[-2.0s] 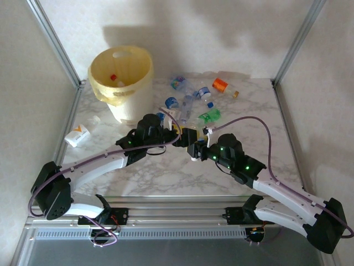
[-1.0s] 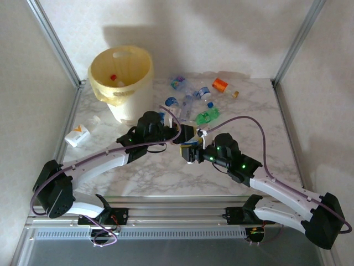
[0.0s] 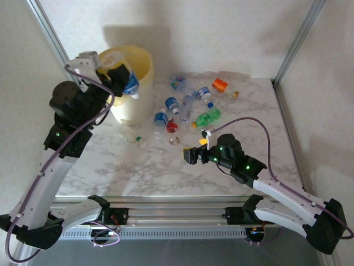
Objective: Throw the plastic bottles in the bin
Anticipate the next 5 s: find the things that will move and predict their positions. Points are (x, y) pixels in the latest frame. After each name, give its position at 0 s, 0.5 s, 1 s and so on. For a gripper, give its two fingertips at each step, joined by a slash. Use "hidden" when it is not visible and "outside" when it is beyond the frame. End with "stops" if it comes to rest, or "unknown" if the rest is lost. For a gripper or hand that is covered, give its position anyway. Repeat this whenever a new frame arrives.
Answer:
blue-label bottle with white cap: (122, 74) (104, 54) hidden hidden hidden hidden hidden hidden hidden hidden hidden
green bottle: (207, 117) (206, 117) (206, 117) (206, 117) (206, 117) (206, 117) (206, 118) (206, 119) (209, 124) (214, 130) (205, 125)
robot's left gripper: (112, 61)/(125, 61) (91, 42)/(104, 40) (97, 50)/(118, 45) (98, 59)/(120, 60) (120, 92)/(140, 97) (121, 96)/(140, 101) (119, 98)/(138, 103) (123, 99)/(141, 104) (134, 103)/(152, 109) (150, 106)/(166, 113) (168, 113)/(183, 118)
robot's right gripper: (184, 149)/(199, 142) (184, 150)/(200, 143) (189, 148)/(205, 144) (206, 135)/(222, 142) (211, 123)/(223, 135) (208, 120)/(219, 133) (204, 111)/(214, 124) (199, 114)/(211, 125) (200, 120)/(211, 127) (206, 130)/(215, 135) (195, 131)/(205, 130)

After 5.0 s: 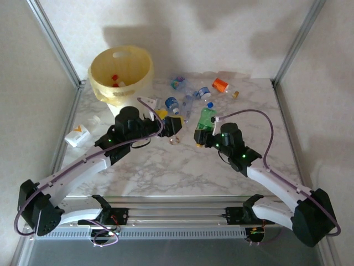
green bottle: (205, 125) (196, 129) (189, 135) (187, 136) (177, 126) (132, 83) (104, 47) (126, 75) (137, 80) stops
robot's left gripper: (168, 112)/(182, 118) (181, 119)/(193, 124) (186, 122)/(196, 127) (190, 124)/(196, 127) (185, 121)/(192, 124) (133, 66)/(144, 67) (85, 30)/(99, 27) (90, 45)/(111, 37) (62, 68)/(85, 58) (60, 100)/(81, 90) (70, 119)/(89, 112)
robot's right gripper: (195, 131)/(205, 130) (186, 139)/(194, 133) (181, 144)/(188, 137) (179, 147)/(186, 139) (176, 149)/(187, 138) (181, 148)/(195, 137) (182, 149)/(197, 138) (183, 151)/(197, 141) (184, 151)/(198, 141) (185, 153)/(199, 143) (186, 155)/(200, 145)

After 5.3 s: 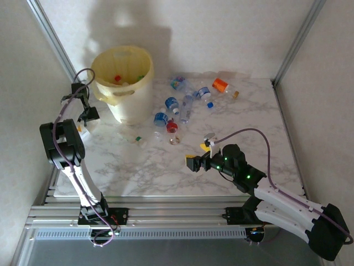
bottle with white and orange label: (84, 131) (87, 130) (92, 137) (94, 141) (85, 135) (71, 119) (65, 81) (105, 46) (129, 77) stops
robot's left gripper: (73, 124)/(91, 118) (75, 125)/(94, 120) (81, 137)/(99, 131) (87, 148)/(102, 142) (83, 140)/(94, 134) (69, 128)/(80, 120) (59, 74)/(71, 68) (104, 48)/(115, 45) (105, 45)/(125, 38) (92, 58)/(113, 56) (93, 78)/(113, 78)
robot's right gripper: (186, 156)/(200, 146) (185, 157)/(198, 147) (184, 156)/(197, 145) (183, 156)/(196, 146) (184, 156)/(197, 146) (185, 158)/(198, 148) (185, 157)/(199, 148) (187, 157)/(201, 148) (185, 143)/(201, 140) (176, 139)/(192, 139) (169, 132)/(183, 133)

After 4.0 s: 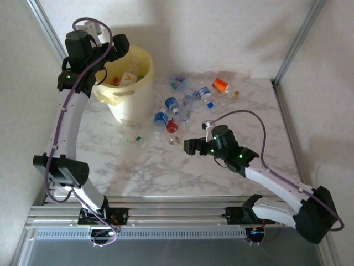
red-label bottle: (173, 132) (174, 131) (174, 130) (174, 129) (183, 125) (186, 125) (183, 130) (179, 131) (173, 127) (156, 114) (122, 87)
robot's left gripper: (105, 45)/(125, 38) (92, 58)/(113, 57) (93, 78)/(113, 78) (96, 84)/(116, 83) (137, 96)/(155, 98) (171, 114)/(186, 113) (177, 114)/(187, 112) (180, 114)/(184, 113) (179, 114)/(183, 113) (155, 86)/(161, 86) (95, 52)/(104, 51)
robot's right gripper: (185, 143)/(201, 140) (176, 139)/(192, 139) (169, 132)/(183, 133) (169, 134)/(180, 135) (177, 133)/(188, 133) (182, 136)/(193, 131) (177, 143)/(187, 136) (177, 147)/(186, 139) (176, 148)/(186, 139) (176, 146)/(189, 137) (177, 146)/(191, 137)

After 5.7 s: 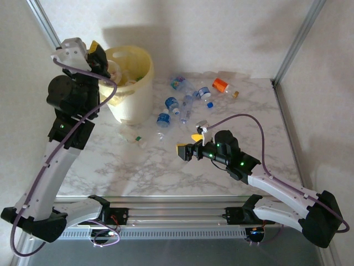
red-label bottle: (106, 70) (112, 64) (133, 76) stops
clear bottle with green neck band: (132, 136) (132, 136) (132, 136) (132, 136) (132, 136) (132, 136) (132, 135) (131, 136) (125, 141) (122, 115) (107, 38)
robot's left gripper: (85, 43)/(95, 42) (96, 33)/(105, 31) (98, 40)/(121, 34) (94, 75)/(117, 69) (121, 141)/(139, 135) (129, 148)/(145, 140) (131, 146)/(146, 139) (131, 143)/(142, 138) (129, 148)/(134, 146) (127, 125)/(132, 124) (113, 55)/(119, 54)
robot's right gripper: (177, 146)/(191, 137) (179, 148)/(192, 140) (179, 149)/(193, 140) (178, 150)/(192, 142) (178, 151)/(192, 142) (178, 151)/(192, 142) (178, 151)/(192, 143) (178, 152)/(192, 144) (178, 152)/(192, 144) (185, 139)/(201, 139) (186, 140)/(202, 142)

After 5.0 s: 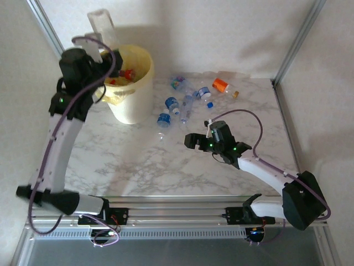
clear bottle with green neck band: (107, 38) (114, 62) (119, 81) (118, 81) (117, 81) (117, 81) (117, 81) (117, 81) (117, 81) (117, 81) hidden
unlabelled bluish clear bottle: (186, 108) (186, 108) (187, 109) (190, 112) (192, 115) (195, 115) (189, 118) (181, 123) (177, 125) (167, 118) (129, 86)
robot's left gripper: (113, 54)/(119, 53) (111, 61)/(130, 55) (104, 71)/(125, 72) (109, 101)/(128, 102) (124, 107)/(141, 106) (153, 110)/(169, 108) (173, 116)/(185, 113) (174, 114)/(185, 112) (177, 114)/(184, 113) (170, 108)/(176, 107) (125, 67)/(134, 67)
robot's right gripper: (186, 140)/(202, 142) (187, 126)/(203, 131) (181, 117)/(196, 122) (180, 114)/(193, 119) (184, 116)/(191, 118) (193, 127)/(199, 129) (186, 130)/(192, 130) (175, 137)/(180, 135) (174, 140)/(180, 137) (172, 143)/(185, 135) (176, 142)/(190, 134)

